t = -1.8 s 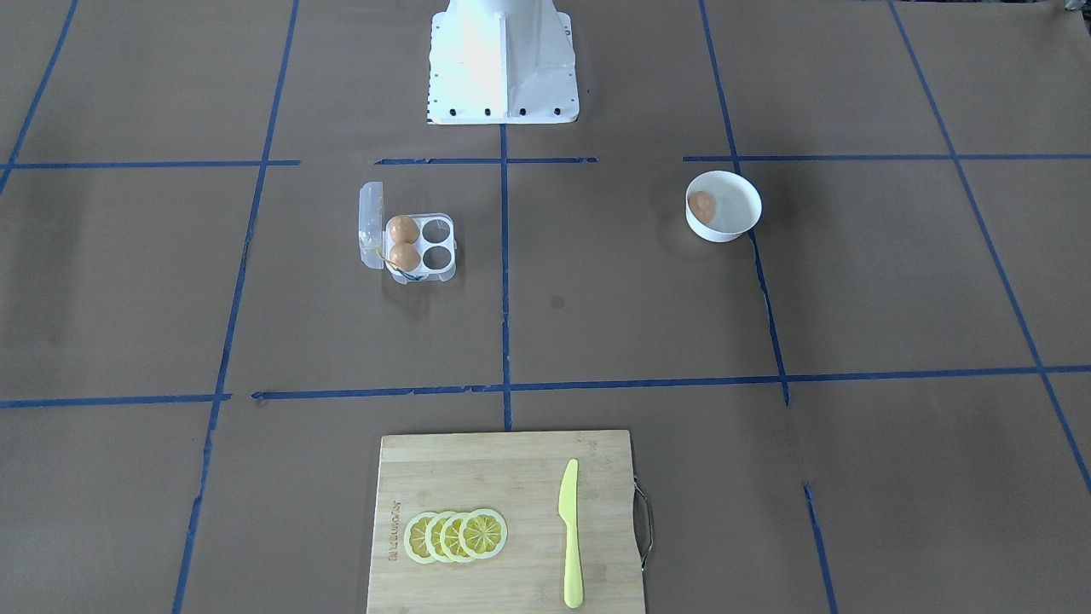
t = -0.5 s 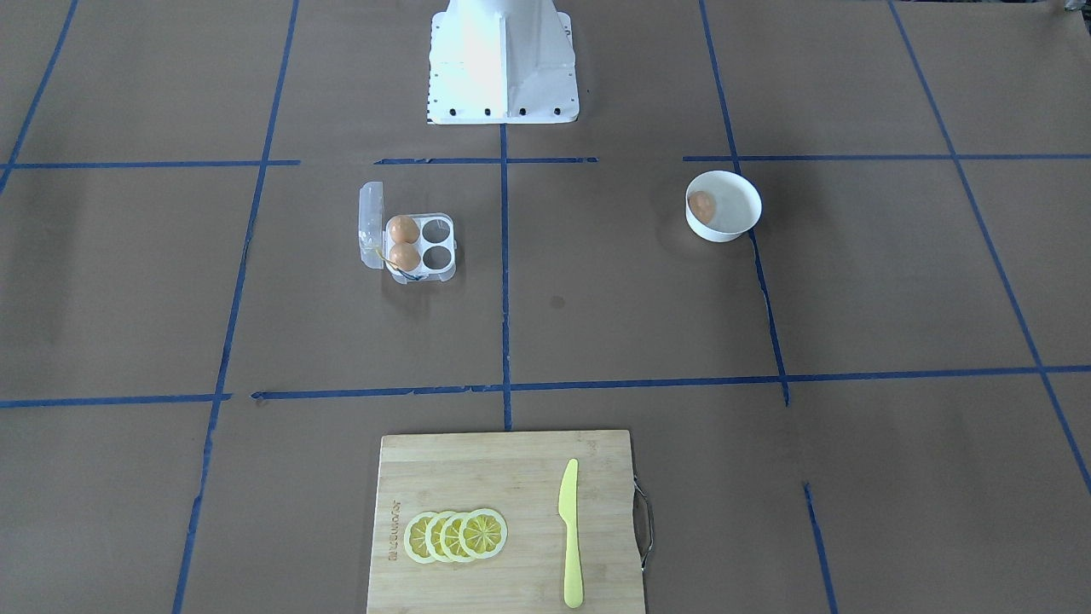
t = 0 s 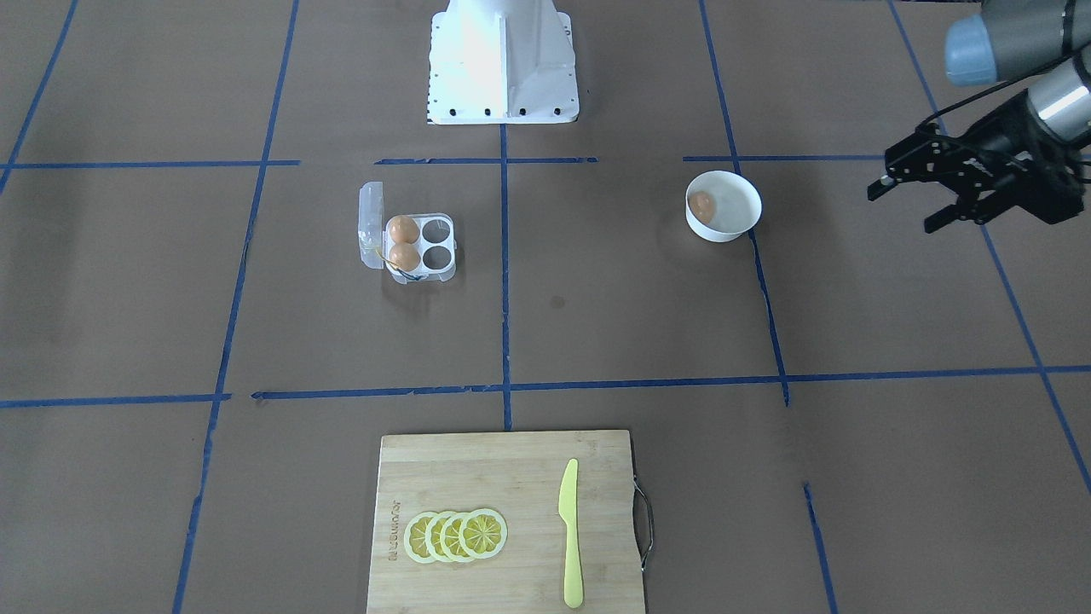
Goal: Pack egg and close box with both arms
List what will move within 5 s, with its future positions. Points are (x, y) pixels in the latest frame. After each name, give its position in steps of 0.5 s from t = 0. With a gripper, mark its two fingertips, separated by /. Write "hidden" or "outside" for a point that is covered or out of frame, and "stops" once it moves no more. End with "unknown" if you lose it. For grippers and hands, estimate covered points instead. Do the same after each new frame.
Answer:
robot's left gripper: (925, 228)/(872, 197) (789, 187)/(745, 171) (783, 192)/(741, 183) (755, 189)/(717, 184) (740, 196)/(706, 192) (729, 201)/(698, 197) (722, 203)/(692, 199) stops

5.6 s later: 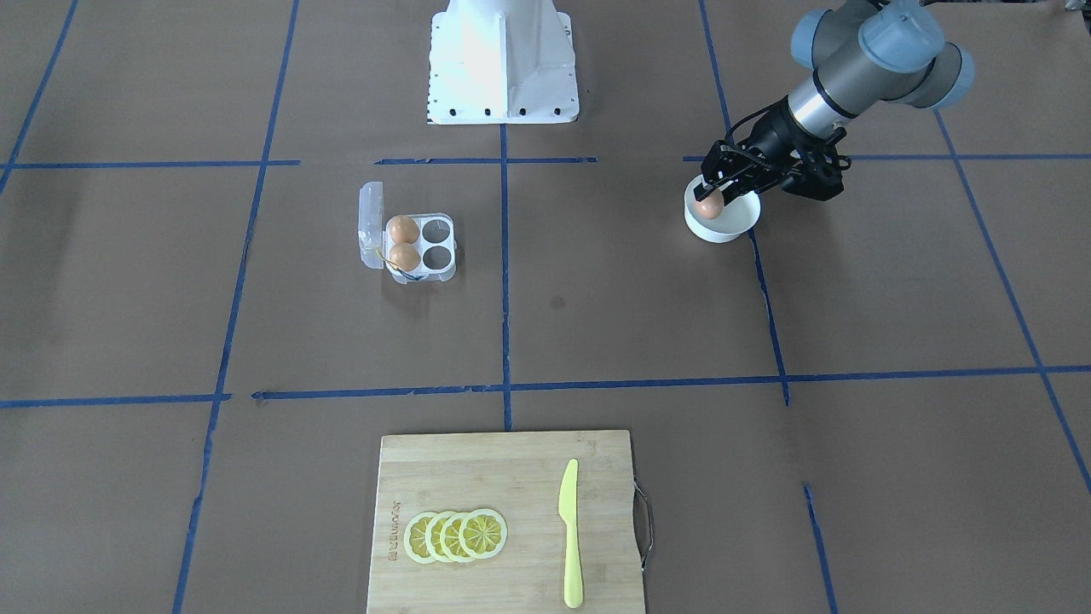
brown egg: (709, 205) (604, 210) (505, 215) (466, 219) (427, 223) stops
robot's left gripper: (718, 202)/(696, 197) (640, 219)/(617, 212) (519, 215)/(493, 206) (449, 212)/(422, 200) (437, 227)/(409, 215) (449, 230)/(421, 220) (449, 228)/(422, 217) (447, 225)/(420, 214) (462, 225)/(409, 203) (471, 220)/(418, 198) (558, 240)/(503, 216)

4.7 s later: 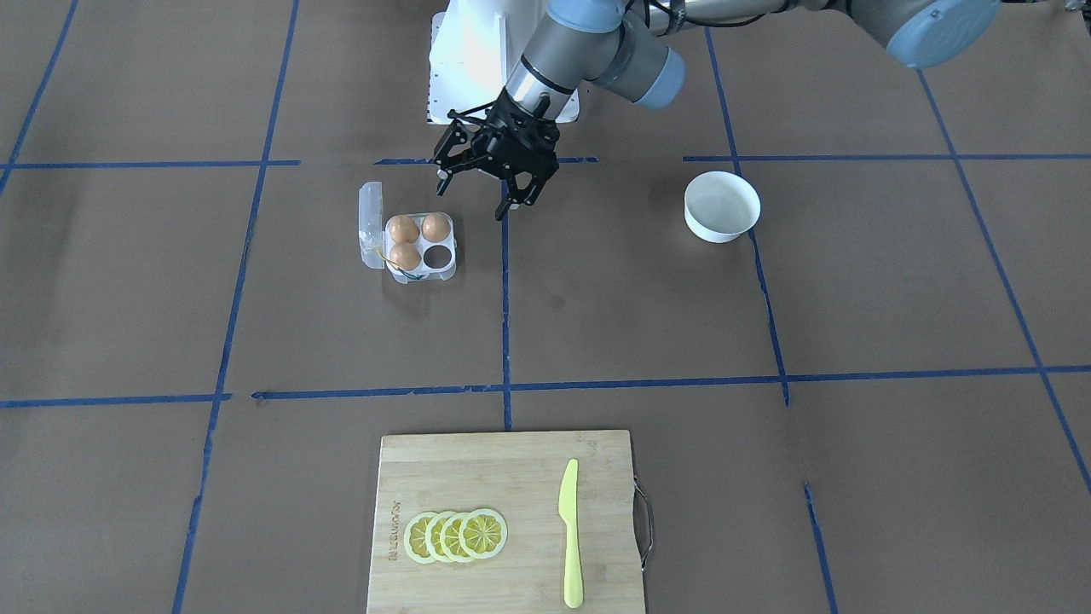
robot's left gripper: (493, 218)/(440, 194) (602, 255)/(546, 230) (788, 293)/(725, 262) (930, 313)/(860, 279) (951, 319)/(879, 285) (966, 313)/(894, 279) (1037, 285)/(964, 253) outside/(1036, 247) outside/(1069, 241) stops
robot's right gripper: outside outside (127, 280)/(71, 289) (328, 243)/(278, 248) (452, 215)/(398, 217) (446, 191)/(389, 192) (380, 204)/(321, 201) (246, 243)/(178, 241) (79, 262)/(2, 267) outside outside

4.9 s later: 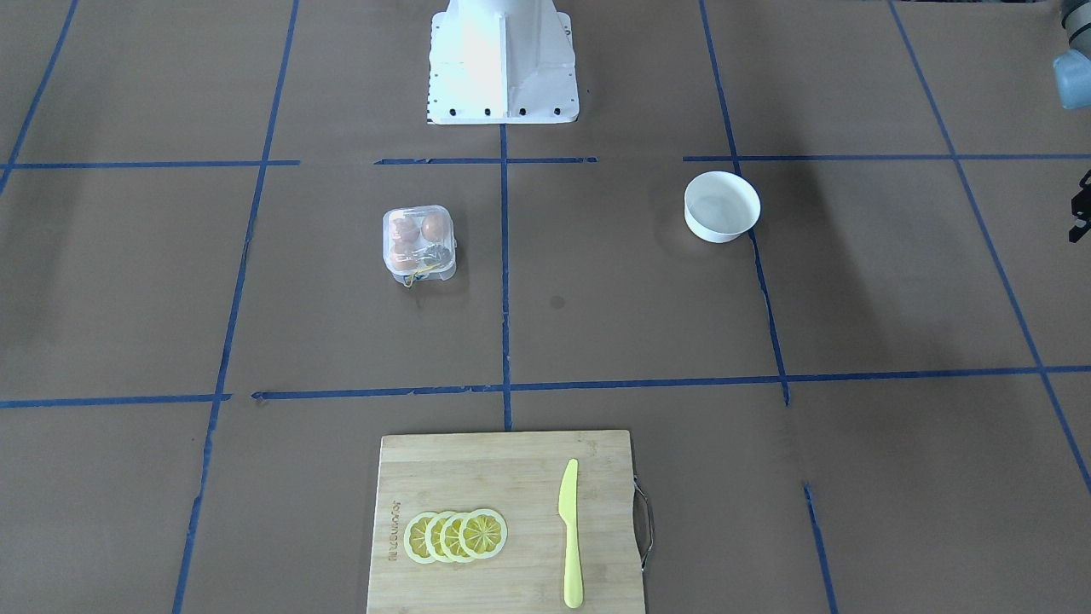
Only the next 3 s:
robot's left gripper: outside/(1073, 239) outside/(1072, 238) outside outside outside outside outside

